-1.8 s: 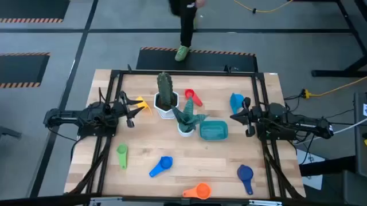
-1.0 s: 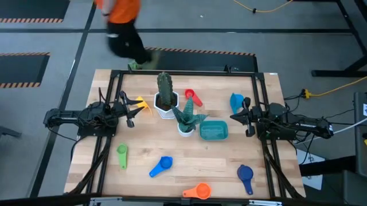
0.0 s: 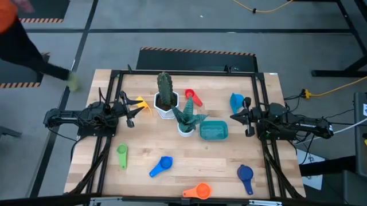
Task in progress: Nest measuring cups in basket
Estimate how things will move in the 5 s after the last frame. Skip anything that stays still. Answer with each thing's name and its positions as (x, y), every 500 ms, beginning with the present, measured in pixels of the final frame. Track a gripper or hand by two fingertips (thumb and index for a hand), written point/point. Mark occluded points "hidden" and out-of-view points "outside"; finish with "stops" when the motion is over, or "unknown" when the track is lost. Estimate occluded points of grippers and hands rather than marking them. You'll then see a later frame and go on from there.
robot's right gripper: (230, 117)/(230, 116) (230, 117)/(230, 116) (231, 118)/(230, 114) (235, 109)/(235, 103) (239, 105)/(241, 103) (235, 109)/(239, 107) (236, 112)/(240, 110) (235, 113)/(239, 111) (236, 114)/(238, 113) (237, 114)/(237, 113) (233, 107)/(234, 107)

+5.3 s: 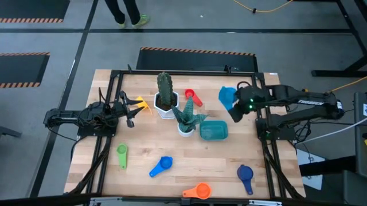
light blue measuring cup: (228, 100) (224, 130) (221, 149) (219, 154) (216, 160) (216, 162) stops
hand on the right: outside outside outside outside outside outside outside outside outside (245, 1)/(246, 4) (253, 2)/(254, 7)
robot's right gripper: (229, 113)/(229, 113) (229, 147)/(229, 146) (226, 161)/(226, 161) (224, 166)/(224, 166) (220, 172)/(220, 172) (220, 174)/(221, 173) (220, 174)/(221, 173) (220, 174)/(221, 173) (221, 174)/(221, 173) (223, 177)/(224, 175) (225, 177)/(225, 176)

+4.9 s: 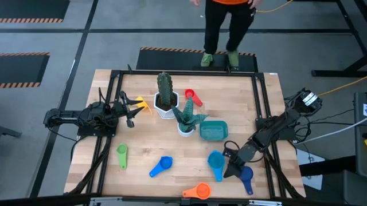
hand on the right: (249, 3)/(251, 8) (264, 0)/(265, 4) (266, 0)/(266, 4) (265, 0)/(263, 5) (264, 0)/(261, 6) (265, 0)/(262, 6) (265, 0)/(262, 6) (264, 0)/(261, 7) (266, 0)/(261, 7) (267, 0)/(262, 5) (267, 0)/(262, 5)
robot's left gripper: (143, 102)/(145, 107) (143, 101)/(145, 106) (140, 97)/(141, 101) (142, 92)/(143, 95) (139, 110)/(142, 110) (139, 115)/(143, 114) (146, 118)/(150, 117) (149, 117)/(153, 117) (150, 117)/(154, 117) (149, 114)/(153, 114) (147, 113)/(151, 113)
robot's right gripper: (224, 177)/(224, 176) (225, 173)/(224, 171) (219, 162)/(218, 160) stops

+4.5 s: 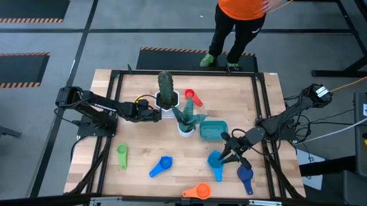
yellow measuring cup: (142, 105) (142, 106) (141, 106) (135, 105) (131, 110) (132, 107) (134, 105) hidden hidden (146, 126) (161, 144)
hand on the right: (267, 0)/(262, 5) (267, 0)/(262, 5) (267, 0)/(262, 5) (265, 0)/(259, 5) (257, 6)/(247, 10) (271, 9)/(259, 15) (282, 10)/(270, 16) (285, 2)/(274, 7) (282, 0)/(271, 5) stops
robot's left gripper: (149, 114)/(153, 114) (147, 113)/(151, 113) (145, 114)/(150, 114) (151, 115)/(155, 117) (136, 110)/(140, 112) (134, 112)/(138, 115) (133, 114)/(136, 116) (134, 115)/(135, 115) (141, 122)/(141, 122) (149, 135)/(149, 136) (163, 155)/(163, 156)
robot's right gripper: (221, 163)/(218, 160) (221, 163)/(218, 160) (221, 163)/(218, 160) (221, 163)/(218, 160) (221, 163)/(218, 160) (221, 163)/(218, 160) (221, 163)/(218, 160) (221, 163)/(218, 160) (221, 163)/(218, 160) (221, 163)/(218, 160) (214, 151)/(213, 148)

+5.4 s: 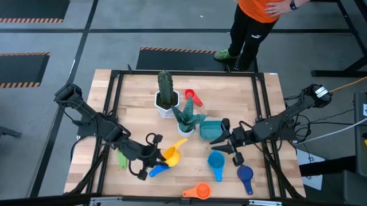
yellow measuring cup: (173, 154) (177, 162) (177, 164) (177, 165) (177, 165) (177, 166) (179, 169) (189, 172) (209, 176) (217, 168) (219, 160)
robot's left gripper: (169, 164)/(169, 165) (170, 171)/(169, 172) (170, 173)/(169, 174) (170, 173)/(169, 174) (170, 173)/(169, 174) (170, 173)/(169, 174) (171, 171)/(168, 175) (171, 170)/(167, 176) (172, 169)/(168, 174) stops
robot's right gripper: (211, 148)/(209, 144) (198, 151)/(197, 146) (198, 150)/(197, 146) (197, 154)/(196, 149) (193, 156)/(192, 152) (192, 154)/(192, 153) (192, 155)/(192, 155) (199, 157)/(199, 157) (220, 163)/(220, 163) (230, 154)/(230, 153) (228, 151)/(228, 150)

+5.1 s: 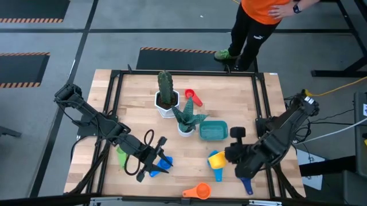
light blue measuring cup: (216, 164) (216, 164) (216, 164) (216, 164) (216, 164) (217, 167) (218, 168) (219, 172) (220, 176) stops
yellow measuring cup: (220, 159) (218, 157) (218, 155) (218, 154) (218, 153) (220, 155) (220, 156) (220, 157) (215, 155) (205, 152) (197, 154)
hand on the right: (283, 2)/(271, 7) (287, 8)/(274, 12) (290, 12)/(278, 16) (290, 10)/(278, 15) (290, 9)/(279, 14) (263, 3)/(256, 9) (244, 1)/(241, 5) outside outside outside outside
robot's left gripper: (173, 166)/(169, 172) (173, 166)/(170, 172) (173, 165)/(170, 171) (173, 165)/(170, 171) (173, 165)/(170, 171) (173, 165)/(170, 171) (173, 165)/(170, 171) (173, 165)/(170, 171) (176, 161)/(174, 167) (187, 149)/(186, 155) (186, 155)/(184, 161)
robot's right gripper: (225, 151)/(225, 151) (223, 151)/(222, 150) (222, 148)/(222, 148) (222, 148)/(222, 148) (222, 147)/(222, 147) (224, 151)/(223, 150) (224, 151)/(223, 150) (222, 151)/(222, 151) (220, 150)/(220, 150) (210, 147)/(210, 146) (202, 152)/(202, 151)

